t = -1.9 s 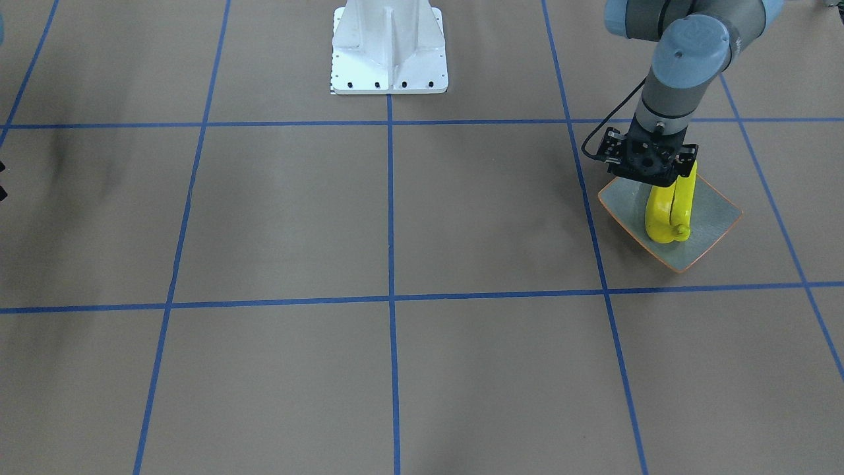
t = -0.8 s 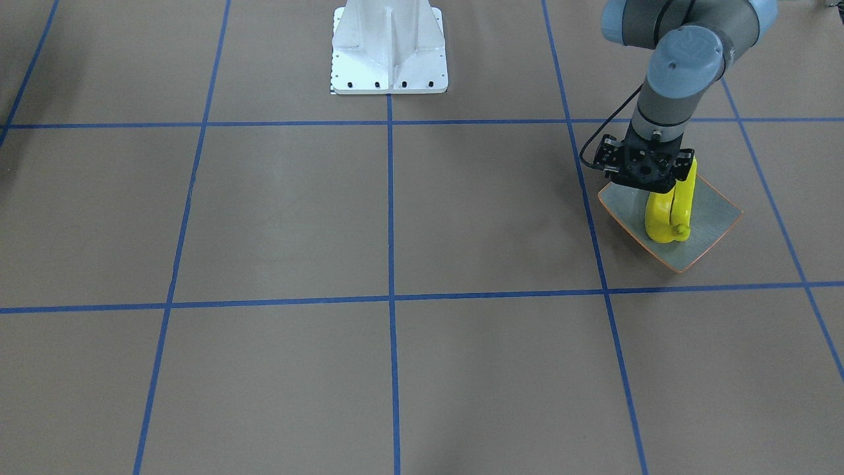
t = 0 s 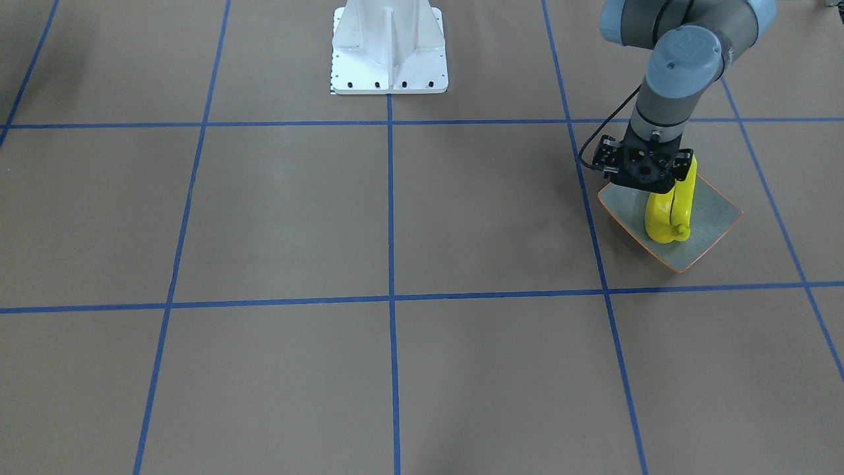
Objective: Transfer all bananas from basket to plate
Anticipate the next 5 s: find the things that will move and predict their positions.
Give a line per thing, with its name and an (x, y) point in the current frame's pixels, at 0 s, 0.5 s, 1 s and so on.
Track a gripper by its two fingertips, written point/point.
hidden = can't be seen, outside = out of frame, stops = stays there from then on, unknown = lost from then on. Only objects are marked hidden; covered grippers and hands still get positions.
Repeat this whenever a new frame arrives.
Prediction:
curved yellow banana: hidden hidden hidden hidden hidden hidden hidden (261, 248) (324, 212) (380, 181) (393, 174)
robot's left gripper: (656, 185)/(608, 175) (657, 186)/(609, 176) (657, 186)/(609, 176) (657, 186)/(609, 176) (652, 188)/(603, 177) (615, 194)/(567, 181) (574, 193)/(525, 181) (510, 187)/(465, 177) (473, 176)/(431, 163) (450, 176)/(407, 163) (423, 175)/(378, 162)
robot's right gripper: outside outside outside outside outside outside (142, 244)/(126, 250) (282, 210)/(267, 217) (358, 173)/(343, 181) (388, 145)/(373, 154) (399, 130)/(385, 140)

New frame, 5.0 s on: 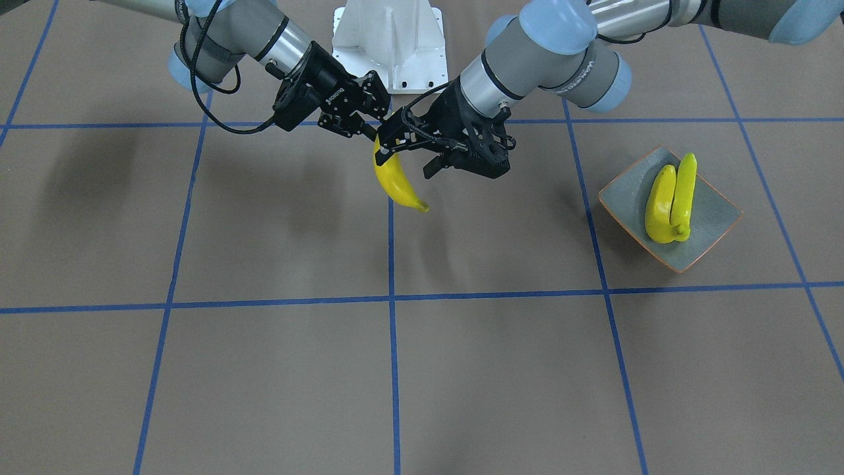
curved yellow banana: (393, 174) (394, 171) (396, 168) (411, 165) (468, 159) (526, 154) (578, 150) (608, 154) (633, 159) (645, 167) (649, 175)
robot's left gripper: (424, 175)/(380, 162) (410, 176)/(366, 165) (395, 174)/(369, 167) (395, 174)/(376, 169) (463, 190)/(444, 187) (541, 170)/(519, 169) (584, 165)/(562, 167) (622, 168)/(600, 171) (642, 179)/(621, 182) (652, 187)/(631, 192) (659, 193)/(638, 197)
robot's right gripper: (399, 131)/(384, 141) (403, 126)/(389, 137) (405, 126)/(390, 137) (397, 106)/(364, 133) (351, 117)/(319, 141) (327, 135)/(294, 155) (320, 144)/(288, 161) stops

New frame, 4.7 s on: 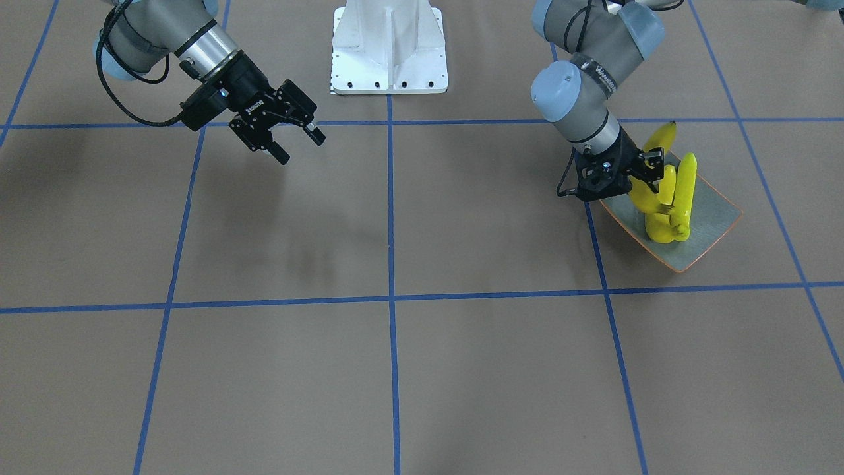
curved yellow banana: (649, 170) (649, 177) (648, 186) (645, 195) stops
robot's left gripper: (656, 190)/(635, 194) (657, 195)/(637, 199) (656, 203)/(636, 206) (665, 201)/(627, 208) (661, 204)/(614, 211) (637, 199)/(586, 202) (596, 179)/(545, 180) (582, 176)/(532, 176) (582, 177)/(532, 178) (582, 178)/(532, 180) (581, 185)/(532, 187)
robot's right gripper: (322, 144)/(290, 162) (322, 146)/(290, 163) (323, 146)/(290, 164) (323, 146)/(290, 164) (323, 146)/(291, 164) (322, 145)/(290, 163) (273, 163)/(241, 177) (118, 187)/(78, 195) outside outside outside

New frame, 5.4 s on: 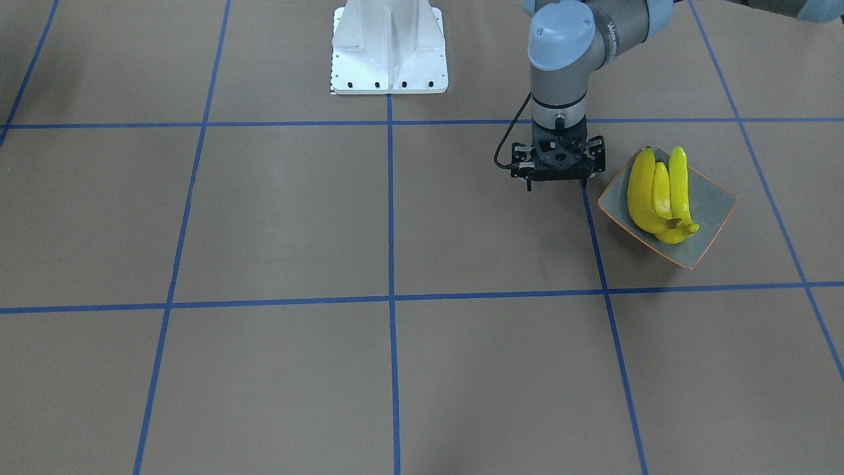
large yellow banana: hidden hidden hidden hidden hidden hidden hidden (183, 223) (210, 215) (259, 199) (307, 184)
robot's left gripper: (581, 185)/(532, 188) (581, 185)/(532, 187) (580, 185)/(531, 187) (579, 186)/(530, 188) (565, 193)/(516, 195) (524, 209)/(478, 207) (460, 219)/(414, 215) (398, 210)/(353, 205) (358, 200)/(315, 193) (347, 193)/(305, 185) (345, 190)/(304, 183)
robot's right gripper: outside outside outside outside outside outside (7, 211)/outside (149, 212)/(132, 216) (266, 188)/(248, 194) (316, 167)/(298, 175) (328, 159)/(311, 167)

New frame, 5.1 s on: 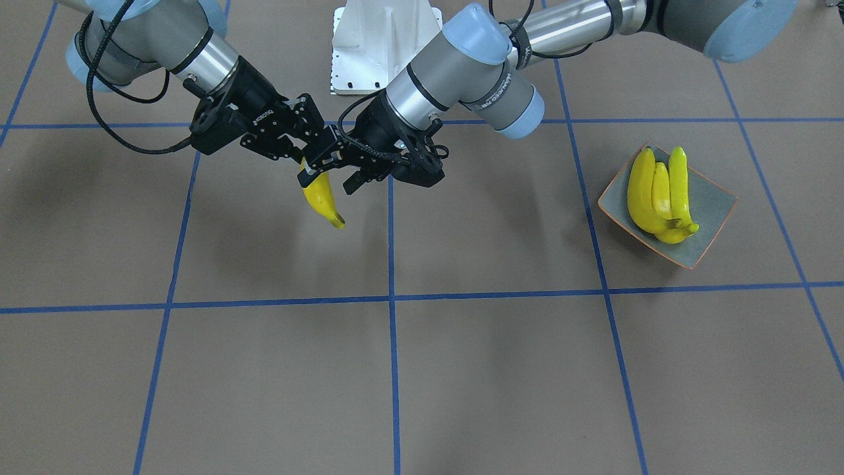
large yellow banana: (318, 181) (333, 181) (349, 182) (365, 182) (490, 198) (617, 213) (693, 190) (761, 170) (744, 180) (728, 189) (723, 189)
robot's left gripper: (345, 190)/(303, 182) (341, 190)/(305, 183) (331, 191)/(313, 188) (355, 202)/(337, 200) (488, 250)/(470, 250) (613, 235)/(590, 236) (735, 212)/(708, 216) (759, 208)/(734, 214) (752, 215)/(729, 224) (746, 213)/(726, 226) (746, 219)/(727, 231)
robot's right gripper: (330, 157)/(312, 166) (340, 147)/(322, 157) (344, 141)/(321, 155) (318, 122)/(280, 146) (294, 132)/(256, 153) (281, 144)/(243, 161) stops

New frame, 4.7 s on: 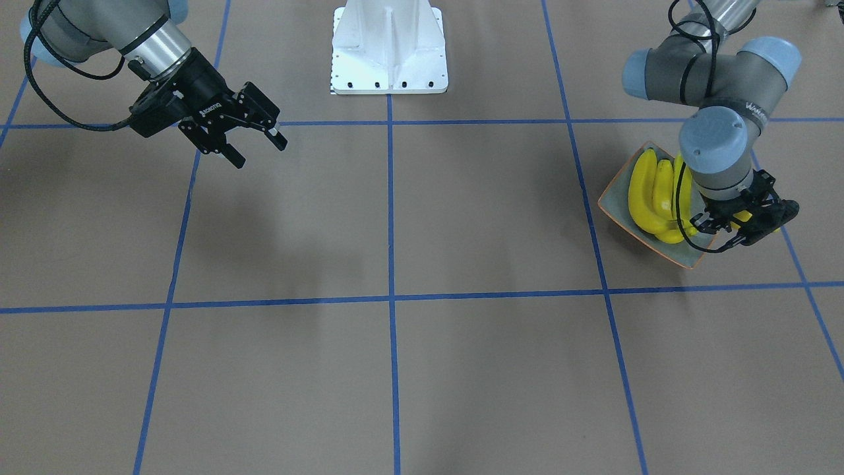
large yellow banana: (725, 189) (721, 190) (716, 190) (709, 191) stops
robot's left gripper: (747, 215)/(728, 228) (745, 220)/(725, 232) (750, 211)/(710, 234) (746, 198)/(696, 223) (720, 169)/(666, 189) (737, 160)/(676, 165) (800, 173)/(737, 167) (835, 194)/(778, 185) (839, 196)/(785, 189) outside/(792, 191) outside/(794, 190)
robot's right gripper: (283, 148)/(245, 165) (284, 147)/(246, 164) (285, 146)/(247, 163) (285, 146)/(247, 163) (263, 144)/(225, 161) (144, 169)/(105, 178) (5, 189)/outside outside outside outside outside

